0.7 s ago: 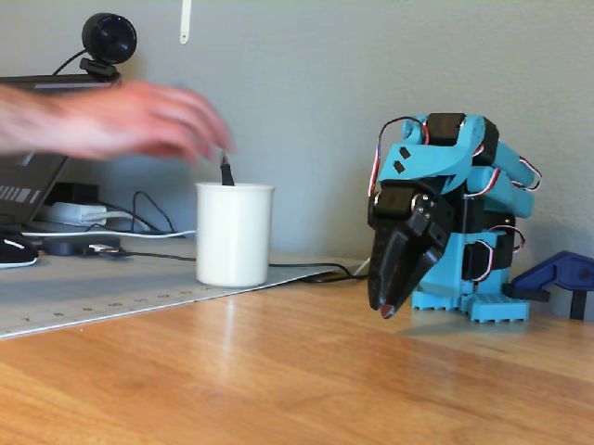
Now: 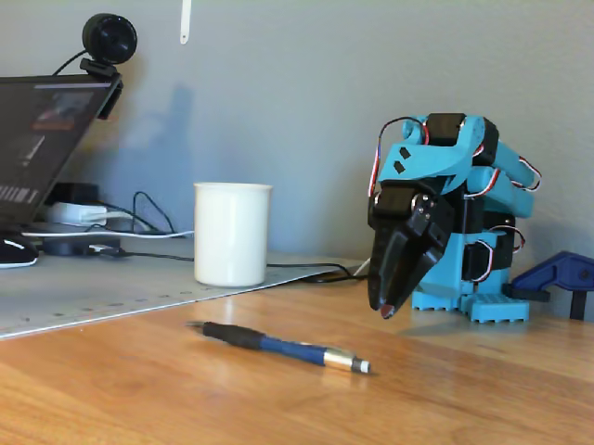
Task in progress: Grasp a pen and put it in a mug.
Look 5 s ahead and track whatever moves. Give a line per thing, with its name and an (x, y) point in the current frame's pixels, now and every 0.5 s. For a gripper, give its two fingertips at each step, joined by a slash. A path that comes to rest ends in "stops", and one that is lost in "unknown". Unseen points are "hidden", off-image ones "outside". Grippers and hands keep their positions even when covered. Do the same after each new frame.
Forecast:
blue and black pen: (281, 347) (281, 347) (281, 347) (281, 347) (281, 347) (281, 347) (281, 347) (281, 347) (283, 347) (290, 348) (246, 257)
gripper: (383, 315)/(379, 312) (383, 315)/(379, 312) (383, 315)/(379, 312) (414, 321)/(411, 318) (431, 291)/(422, 283) (357, 290)/(332, 289) (285, 315)/(251, 317) (275, 336)/(240, 340) (284, 352)/(250, 359) (290, 352)/(285, 353) (282, 334)/(277, 334)

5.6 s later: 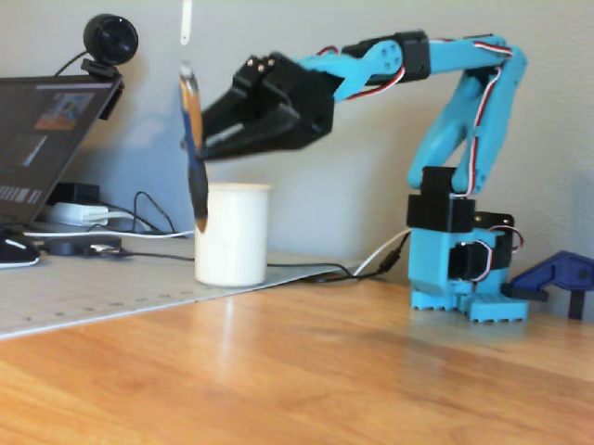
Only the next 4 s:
blue and black pen: (194, 147) (178, 41) (208, 68) (220, 97) (216, 138) (212, 197) (225, 215) stops
gripper: (191, 161)/(187, 158) (173, 38)/(173, 37) (214, 64)/(215, 63) (214, 108)/(215, 106) (214, 118)/(215, 117) (212, 118)/(218, 111) (194, 103)/(194, 96) (282, 207)/(279, 202) (361, 257)/(359, 254)

